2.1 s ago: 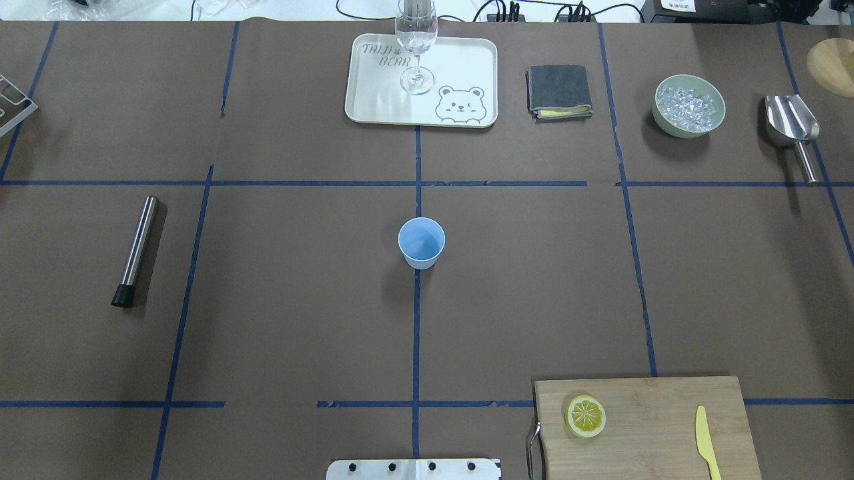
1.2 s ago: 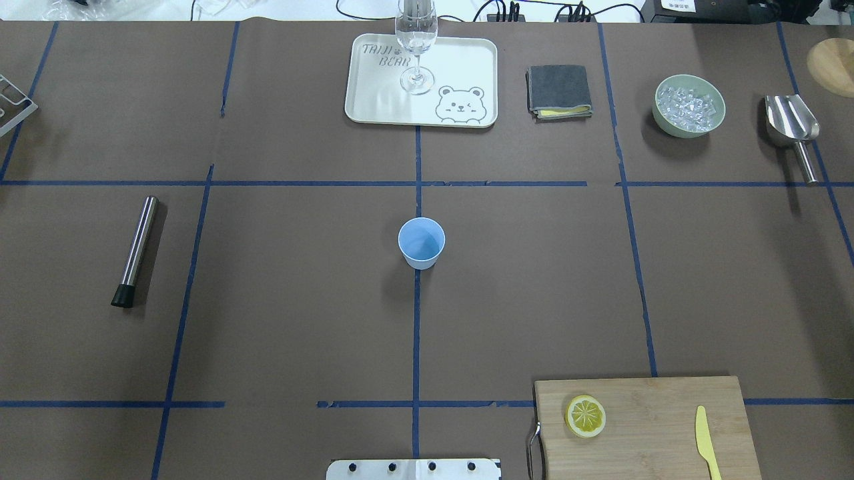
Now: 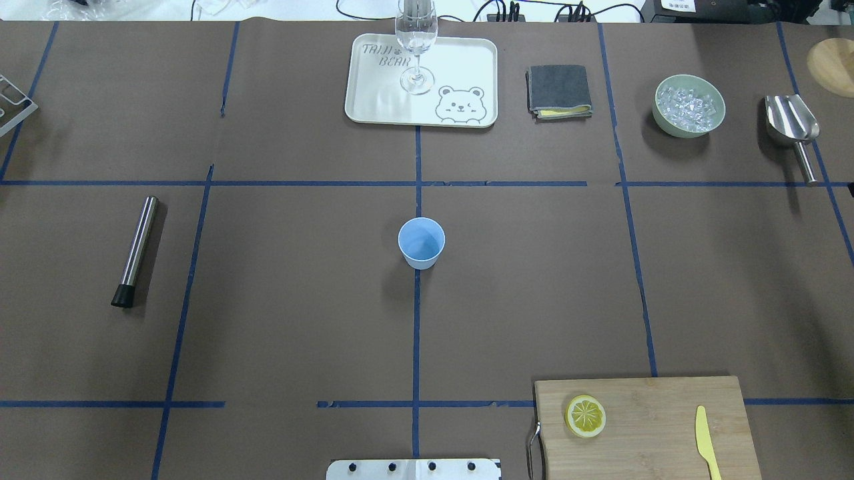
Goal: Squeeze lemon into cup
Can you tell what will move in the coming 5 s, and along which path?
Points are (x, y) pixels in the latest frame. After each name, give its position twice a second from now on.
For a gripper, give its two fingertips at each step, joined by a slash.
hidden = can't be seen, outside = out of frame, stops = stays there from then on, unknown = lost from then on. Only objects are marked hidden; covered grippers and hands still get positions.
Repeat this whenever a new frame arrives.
robot's right gripper: (848, 191)/outside (741, 227)/(788, 218) (670, 293)/(721, 282) (605, 348)/(658, 335) (552, 389)/(606, 374) (551, 404)/(604, 389) (562, 409)/(615, 393) (570, 418)/(621, 401) (567, 430)/(618, 412) stops

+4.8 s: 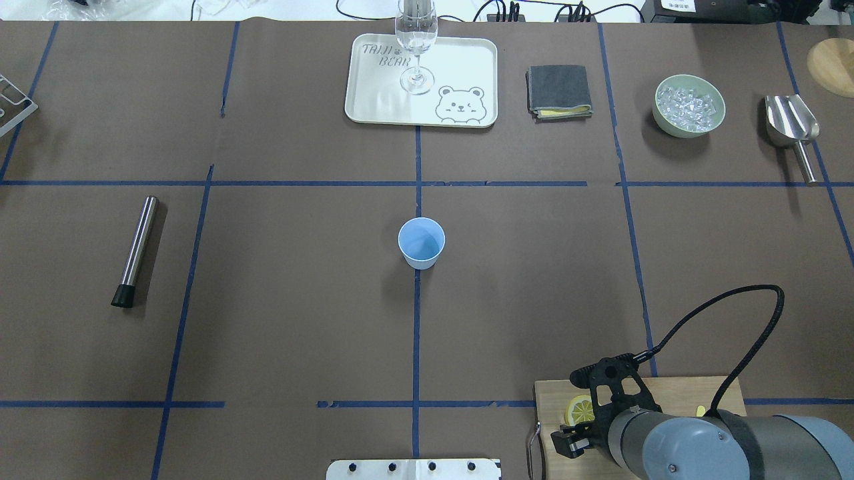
lemon slice: (583, 415) (584, 415) (583, 414) (582, 410) (582, 404) (583, 395) (587, 375) (571, 356) (539, 326) (501, 291) (457, 248)
robot's right gripper: (565, 432)/(616, 414) (566, 426)/(614, 409) (567, 423)/(605, 410) (566, 421)/(599, 409) (567, 413)/(599, 402) (570, 399)/(599, 391) (577, 382)/(605, 375) (555, 361)/(585, 356) (523, 334)/(555, 329) (484, 281)/(517, 278) (438, 236)/(469, 233)

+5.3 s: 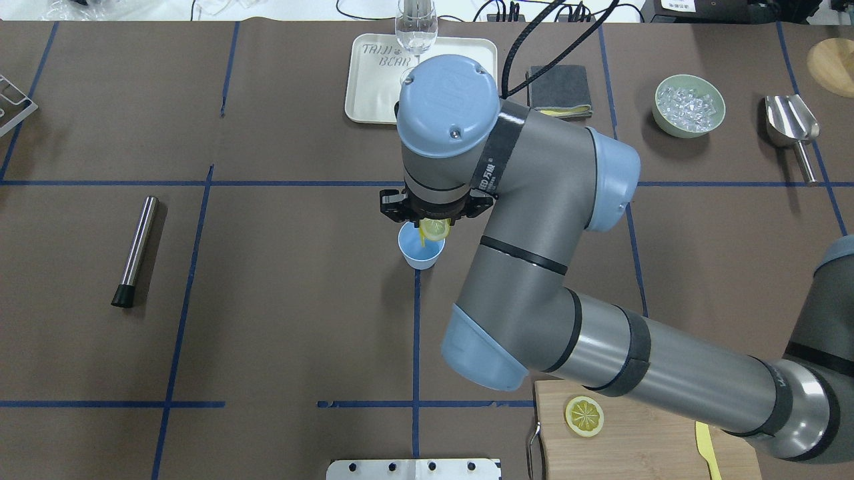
lemon slice: (435, 227) (428, 223) (425, 221) (423, 225) (422, 235) (422, 245) stops
robot's left gripper: outside outside outside outside outside outside outside outside outside outside outside/(38, 113)
robot's right gripper: (418, 223)/(449, 221) (412, 219)/(442, 217) (408, 217)/(437, 215) (404, 225)/(434, 223) (394, 228)/(444, 224) (393, 228)/(449, 223) (498, 202)/(552, 184) (726, 161)/(773, 131) outside outside outside

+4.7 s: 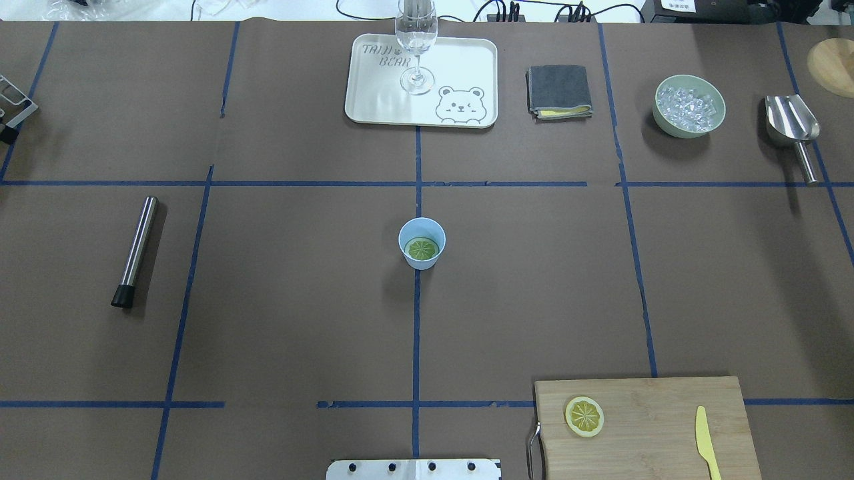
steel muddler with black tip: (136, 252) (136, 252) (136, 252) (136, 252) (136, 252) (136, 252) (136, 252) (136, 252) (136, 247) (156, 225) (200, 181)
robot's left gripper: outside/(12, 137) (0, 87)/(45, 106) (48, 125)/(96, 137) (92, 173)/(141, 177) (115, 192)/(156, 199) (129, 204)/(163, 211) (131, 210)/(161, 216) (133, 212)/(161, 217) (145, 214)/(159, 217) (169, 190)/(181, 197) (222, 140)/(233, 150)

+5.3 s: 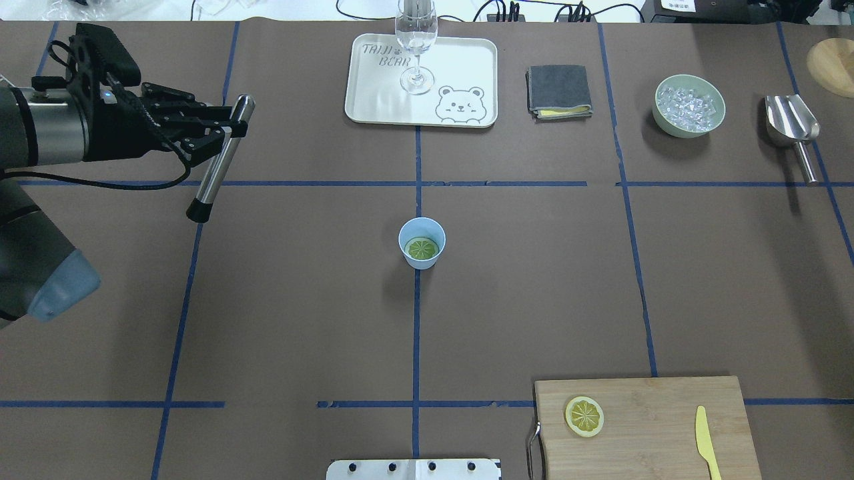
steel muddler with black tip: (222, 159) (269, 124) (346, 130) (380, 157) (413, 183) (428, 197) (430, 202) (433, 206) (433, 204) (422, 193) (366, 191)
robot's left gripper: (238, 115)/(248, 128) (272, 77)/(281, 92) (365, 92)/(374, 107) (417, 130)/(427, 145) (432, 158)/(442, 173) (430, 173)/(440, 187) (431, 188)/(441, 202) (436, 183)/(447, 197) (431, 167)/(443, 181) (442, 151)/(456, 163) (384, 151)/(397, 162)

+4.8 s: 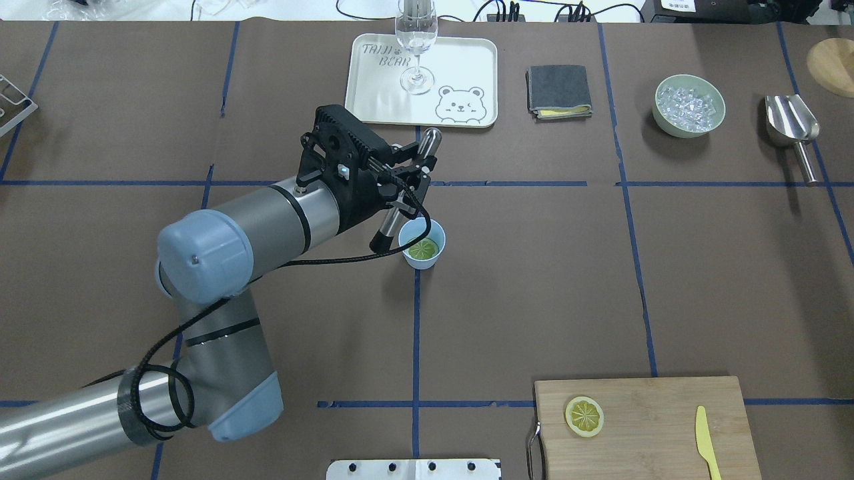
steel muddler with black tip: (406, 191) (283, 192) (191, 217) (144, 241) (137, 252) (135, 256) stops
robot's left gripper: (415, 151)/(429, 162) (300, 148)/(313, 158) (200, 172)/(214, 180) (151, 201)/(167, 205) (137, 213)/(153, 215) (135, 217)/(151, 220) (133, 217)/(154, 220) (115, 207)/(166, 216) (55, 140)/(110, 161) outside outside

